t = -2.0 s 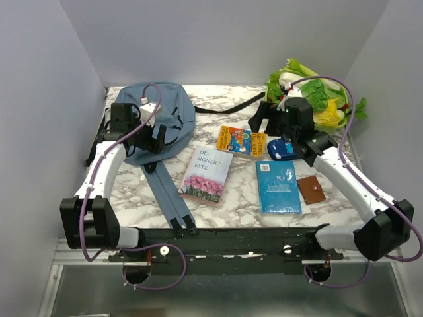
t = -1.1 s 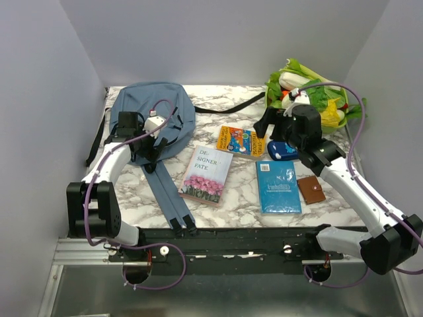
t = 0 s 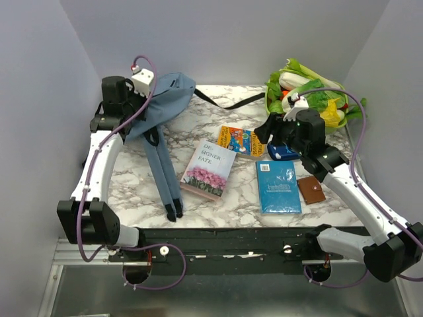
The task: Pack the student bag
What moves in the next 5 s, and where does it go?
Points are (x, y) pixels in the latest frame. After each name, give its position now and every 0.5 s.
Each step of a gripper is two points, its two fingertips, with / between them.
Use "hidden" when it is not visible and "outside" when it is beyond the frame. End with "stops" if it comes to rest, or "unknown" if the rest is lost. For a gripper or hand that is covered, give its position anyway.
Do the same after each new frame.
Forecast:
blue backpack: (151, 116) (173, 132) (204, 155) (187, 150) (183, 149) (183, 149) (187, 151) (192, 161) (194, 174) stops
robot's left gripper: (147, 105)/(147, 105) (168, 118)/(168, 118) (193, 167)/(203, 186) (174, 127)/(186, 144) (126, 144)/(142, 151) (129, 160)/(144, 166) (154, 174)/(155, 175) (187, 184)/(190, 198) (182, 153)/(191, 170) (184, 130)/(195, 141) (207, 135)/(216, 146)
robot's right gripper: (255, 130)/(269, 129) (256, 133)/(269, 132) (252, 138)/(267, 138) (237, 160)/(251, 161) (228, 160)/(241, 162) (224, 155)/(231, 157) (223, 130)/(223, 130) (212, 117)/(221, 118) (222, 129)/(239, 129) (223, 145)/(233, 143) (226, 158)/(237, 157)

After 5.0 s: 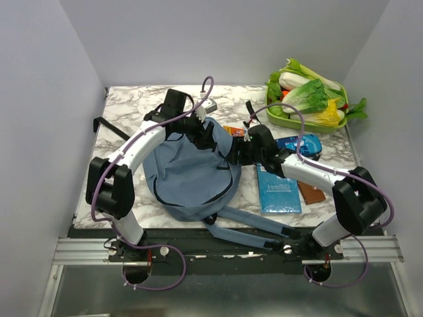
robot's left gripper: (207, 135)/(216, 146) (216, 142)/(223, 151) (213, 143)/(220, 152) (217, 147)/(217, 147) (215, 146)/(215, 146) (210, 149)/(210, 149) (210, 148)/(210, 148) (195, 147)/(195, 147) (161, 159)/(161, 159) (146, 156)/(155, 161) (178, 153)/(186, 161)
robot's right gripper: (226, 158)/(237, 157) (227, 157)/(238, 156) (230, 162)/(240, 161) (230, 161)/(239, 160) (222, 154)/(233, 151) (211, 163)/(221, 158) (213, 161)/(214, 161) (216, 157)/(216, 157) (217, 156)/(217, 156) (215, 155)/(223, 152) (223, 144)/(236, 141)

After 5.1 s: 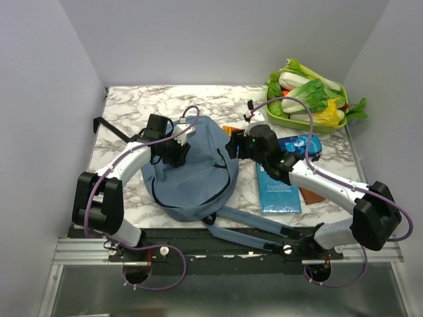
brown leather wallet: (311, 190) (311, 190) (310, 189) (309, 188) (308, 185) (301, 176) (281, 160) (272, 166) (270, 165) stops
robot's left gripper: (177, 155)/(184, 162) (178, 147)/(186, 154) (180, 142)/(188, 149) (181, 145)/(189, 152) (180, 145)/(188, 152) (180, 147)/(187, 154) stops
robot's right gripper: (227, 145)/(240, 143) (286, 168)/(305, 179) (306, 180)/(322, 194) (304, 173)/(320, 188) (306, 177)/(315, 184) (308, 170)/(308, 170) (270, 150)/(283, 156) (267, 154)/(287, 162) (268, 166)/(287, 175) (271, 163)/(286, 173) (282, 166)/(284, 167)

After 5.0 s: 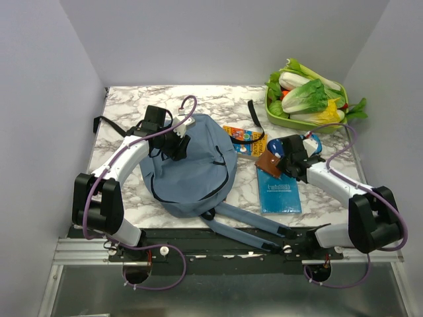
brown leather wallet: (270, 164) (271, 163) (273, 163) (271, 162) (266, 162) (266, 162) (266, 162) (267, 162) (265, 161) (263, 161) (262, 175)
robot's left gripper: (178, 149)/(186, 156) (178, 149)/(185, 157) (188, 131)/(195, 139) (228, 135)/(234, 144) (247, 147)/(252, 155) (246, 159)/(249, 167) (246, 157)/(248, 167) (248, 150)/(249, 162) (251, 146)/(253, 158) (261, 141)/(265, 153) (260, 145)/(265, 157)
robot's right gripper: (281, 166)/(284, 168) (286, 161)/(286, 161) (278, 160)/(294, 169) (278, 158)/(290, 166) (271, 155)/(280, 163) (272, 157)/(278, 163) (272, 159)/(278, 164) (269, 161)/(275, 166) (266, 159)/(276, 168) (270, 157)/(283, 167) (272, 162)/(284, 174)

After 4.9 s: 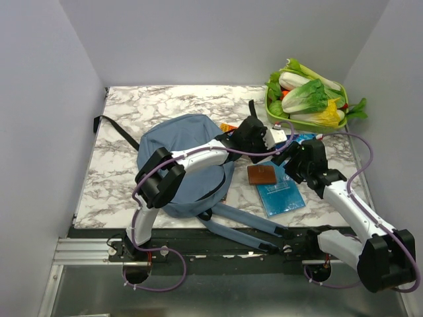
brown leather wallet: (262, 175) (262, 176) (258, 174) (255, 174) (255, 171) (261, 155) (246, 136) (233, 133) (220, 129) (205, 131) (201, 141)
robot's left gripper: (261, 145)/(266, 157) (241, 141)/(246, 151) (249, 151)/(254, 160) (249, 153)/(254, 162) (247, 149)/(253, 158) (185, 127)/(192, 137) (173, 140)/(180, 149) (176, 150)/(183, 165) (179, 152)/(181, 154) (179, 128)/(179, 128) (175, 142)/(175, 142)
robot's right gripper: (273, 160)/(285, 171) (268, 172)/(279, 186) (262, 169)/(270, 183) (258, 167)/(264, 180) (261, 173)/(261, 174) (266, 155)/(266, 155) (251, 134)/(251, 134) (237, 133)/(237, 133) (224, 127)/(224, 127) (208, 129)/(208, 129) (204, 139)/(204, 139)

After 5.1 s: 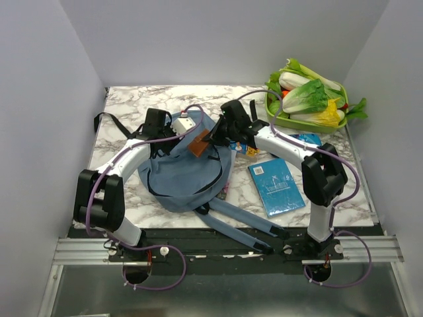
blue backpack: (188, 166) (188, 166) (188, 166) (188, 166) (187, 166) (186, 162) (181, 160) (177, 159) (179, 159) (181, 158) (183, 158)
brown leather wallet: (200, 143) (203, 152) (204, 156) (204, 157) (203, 155) (198, 149) (188, 146) (179, 146) (176, 146) (175, 145) (178, 142)
robot's left gripper: (175, 145)/(175, 145) (177, 152)/(179, 155) (185, 151)/(191, 160) (188, 148)/(190, 150) (190, 143)/(190, 143) (187, 136)/(187, 136) (185, 130)/(185, 130) (180, 132)/(180, 132) (178, 128)/(178, 128) (181, 128)/(181, 128) (183, 131)/(183, 131)
robot's right gripper: (205, 142)/(205, 142) (209, 154)/(209, 154) (210, 154)/(210, 154) (210, 154)/(210, 154) (210, 154)/(210, 154) (205, 147)/(205, 147) (194, 147)/(194, 147) (182, 146)/(182, 146) (182, 154)/(182, 154) (180, 137)/(180, 137) (184, 135)/(184, 135)

